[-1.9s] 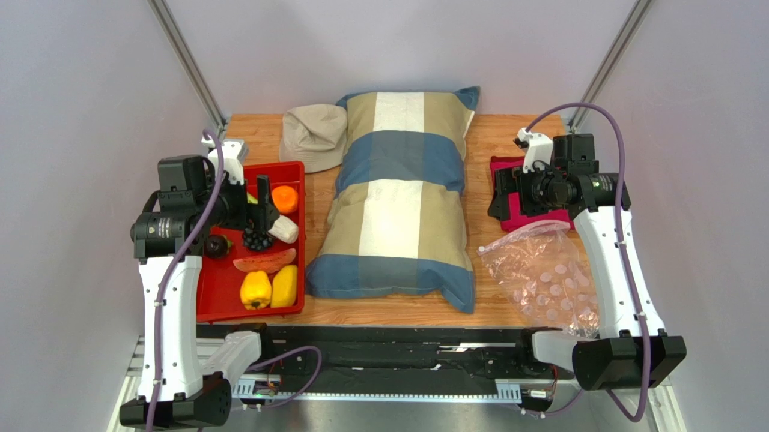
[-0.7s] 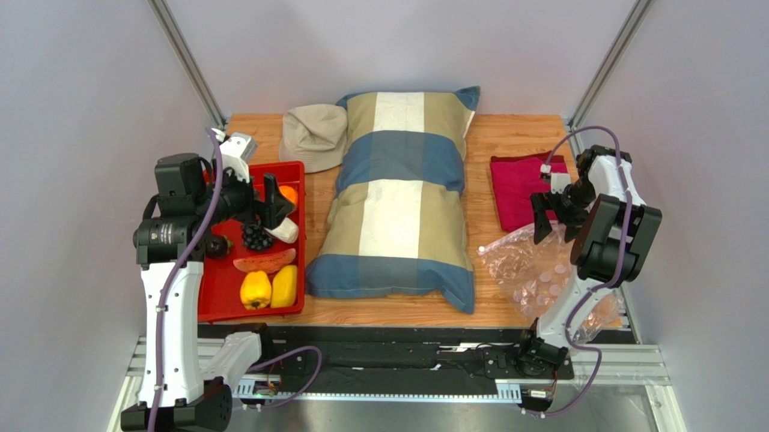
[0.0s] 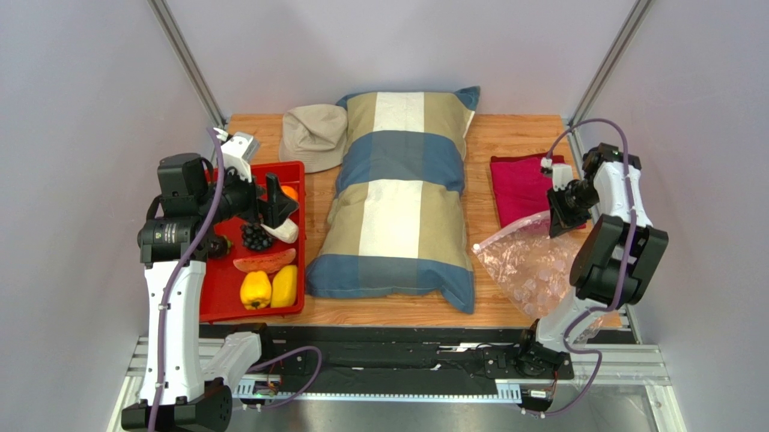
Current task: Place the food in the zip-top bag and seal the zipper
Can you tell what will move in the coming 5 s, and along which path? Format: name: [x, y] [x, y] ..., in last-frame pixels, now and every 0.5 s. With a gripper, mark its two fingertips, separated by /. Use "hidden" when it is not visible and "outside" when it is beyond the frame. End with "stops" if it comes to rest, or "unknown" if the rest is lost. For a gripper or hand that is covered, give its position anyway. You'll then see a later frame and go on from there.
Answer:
clear dotted zip-top bag: [540, 271] [526, 215] [491, 220] [476, 238] [470, 236] [466, 197] [491, 183] [490, 185] [500, 198] [495, 203] [490, 202]
robot's left gripper: [267, 191]/[297, 203] [283, 182]/[307, 194] [389, 181]/[400, 198] [435, 190]/[445, 204] [447, 202]/[447, 202] [443, 164]/[443, 164] [479, 160]/[479, 160] [483, 167]/[483, 167] [389, 144]/[418, 149] [232, 175]/[256, 154] [215, 194]/[236, 175]
robot's right gripper: [552, 235]/[552, 235] [537, 180]/[537, 180] [494, 192]/[494, 192] [479, 210]/[479, 210] [474, 216]/[478, 206] [497, 183]/[519, 183] [502, 159]/[524, 162] [511, 172]/[511, 172] [515, 189]/[515, 189] [511, 194]/[511, 194] [508, 193]/[508, 193]

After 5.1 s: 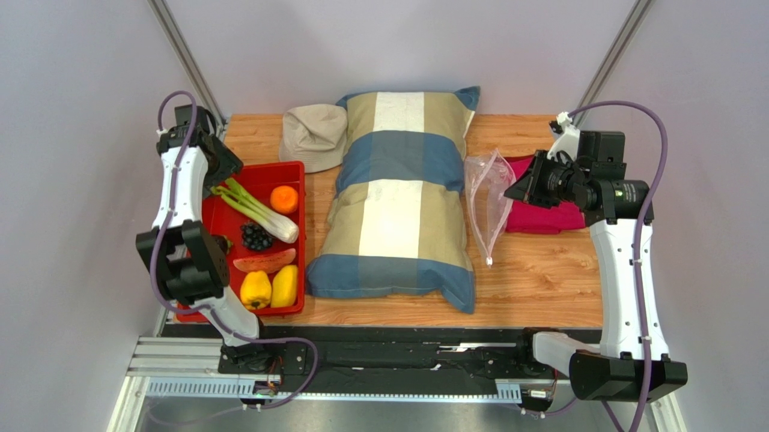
clear dotted zip-top bag: [489, 202] [487, 197] [486, 196] [486, 196] [489, 201] [493, 215] [498, 221] [480, 228] [477, 229] [475, 230] [471, 217]
celery stalk: [256, 211] [256, 211] [256, 211] [258, 208] [259, 183] [278, 152] [293, 128] [373, 98] [442, 100] [455, 130] [450, 142]
robot's left gripper: [215, 195]/[235, 176] [223, 206]/[245, 189] [228, 213]/[251, 195] [242, 202]/[242, 201] [234, 159]/[234, 159] [263, 117]/[263, 117] [284, 97]/[284, 97] [373, 73]/[373, 73] [467, 74]/[467, 74] [464, 113]/[464, 113] [456, 111]/[456, 111]
robot's right gripper: [507, 193]/[507, 193] [504, 190]/[504, 190] [503, 188]/[503, 188] [503, 188]/[503, 188] [505, 188]/[505, 188] [517, 203]/[517, 203] [518, 210]/[518, 210] [475, 207]/[475, 207] [468, 195]/[468, 195] [467, 193]/[467, 193] [467, 180]/[467, 180]

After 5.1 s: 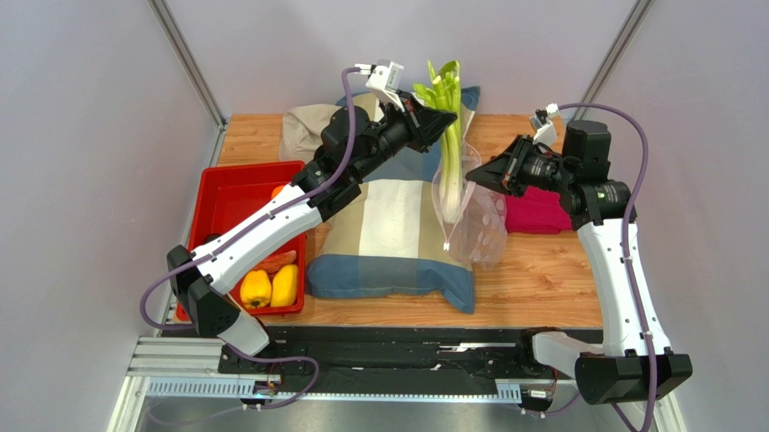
clear dotted zip-top bag: [470, 211] [466, 212] [465, 210] [473, 225] [476, 223] [476, 215] [481, 214] [481, 217] [481, 219] [485, 225] [488, 236]
celery stalk: [448, 143] [448, 168] [446, 168] [449, 187] [453, 203] [456, 218] [460, 216] [462, 221] [463, 220] [470, 225] [487, 234]
robot's left gripper: [455, 114]/[455, 114] [456, 139]/[456, 139] [451, 138]/[451, 138] [457, 158]/[457, 158] [424, 153]/[436, 158] [425, 162]/[439, 169] [431, 177]/[437, 180] [400, 192]/[412, 197] [432, 209]/[444, 213] [439, 215]/[439, 215] [464, 203]/[464, 203]
robot's right gripper: [467, 175]/[467, 175] [464, 171]/[464, 171] [464, 164]/[464, 164] [465, 162]/[465, 162] [469, 161]/[469, 161] [470, 161]/[470, 161] [470, 167]/[470, 167] [473, 170]/[473, 170] [474, 169]/[474, 169] [482, 188]/[482, 188] [509, 195]/[509, 195]

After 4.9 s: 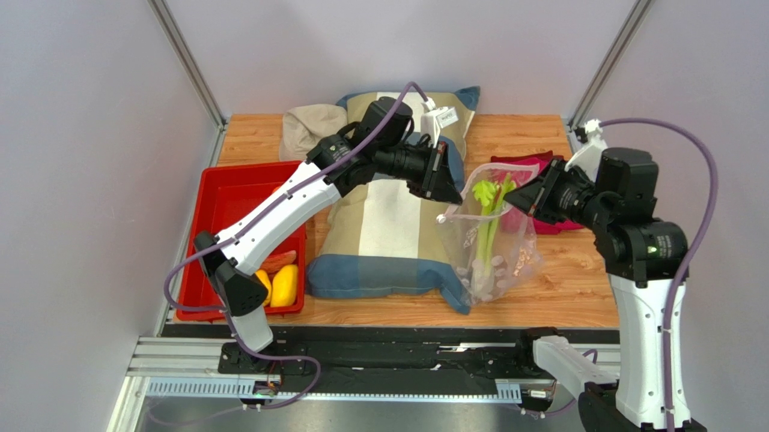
clear dotted zip-top bag: [489, 235] [484, 244] [478, 245] [477, 248] [477, 251] [478, 256] stops
celery stalk: [487, 233] [490, 246] [481, 246] [476, 249] [477, 255] [478, 261] stops
robot's left gripper: [463, 203]/[463, 203] [466, 222]/[466, 222] [413, 188]/[436, 192] [274, 164]/[305, 167] [268, 225]/[281, 228] [276, 226]/[281, 237] [285, 241]/[287, 253] [293, 247]/[293, 257] [290, 235]/[290, 235] [256, 219]/[271, 236] [235, 236]/[253, 238]
robot's right gripper: [507, 197]/[507, 197] [499, 220]/[499, 220] [487, 209]/[487, 209] [483, 213]/[483, 213] stops

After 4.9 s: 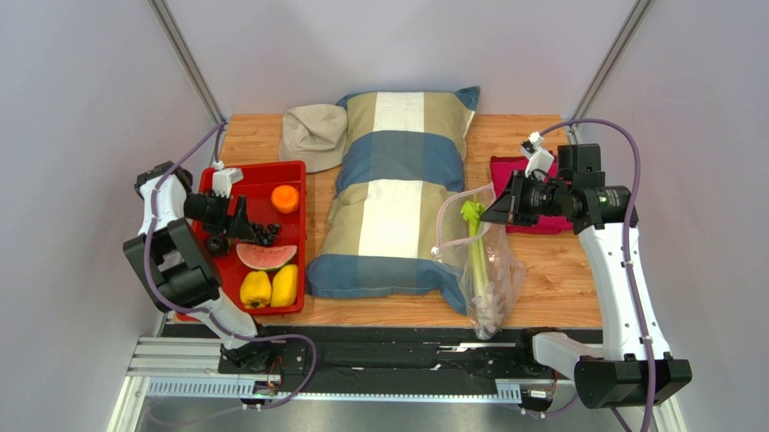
watermelon slice: [266, 256] [266, 256] [269, 256] [272, 251] [273, 210] [367, 177] [423, 197] [447, 211] [460, 216] [486, 239] [486, 279]
robot's left gripper: [237, 235]/[255, 238] [234, 241]/[251, 240] [246, 250]/[254, 248] [252, 243]/[252, 243] [246, 197]/[246, 197] [339, 156]/[339, 156] [405, 177]/[405, 177] [425, 190]/[425, 190] [444, 197]/[444, 197] [468, 223]/[468, 223] [454, 226]/[477, 221]

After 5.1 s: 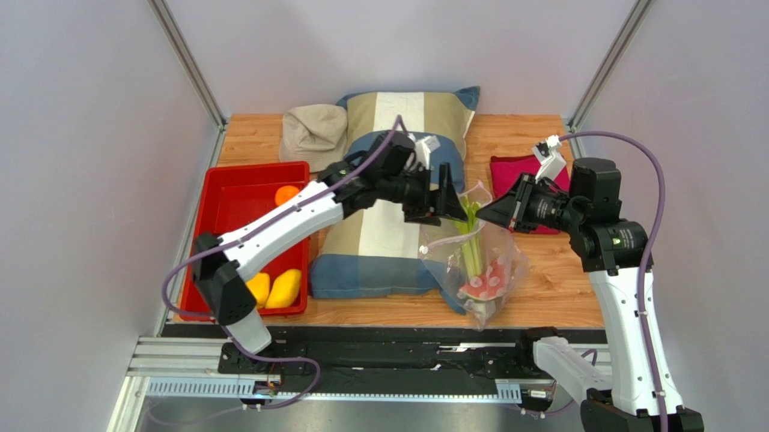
orange: [288, 199] [288, 199] [289, 199] [291, 195] [299, 188] [290, 196] [289, 197] [287, 195] [304, 151] [404, 159] [449, 193]
robot's left gripper: [442, 221]/[466, 217] [314, 165]/[340, 164] [268, 195]/[289, 187] [280, 199]/[294, 191] [276, 186]/[276, 186] [258, 194]/[283, 184] [272, 198]/[300, 195] [276, 199]/[301, 198] [283, 162]/[307, 163] [405, 153]/[423, 166] [452, 206]/[467, 217]

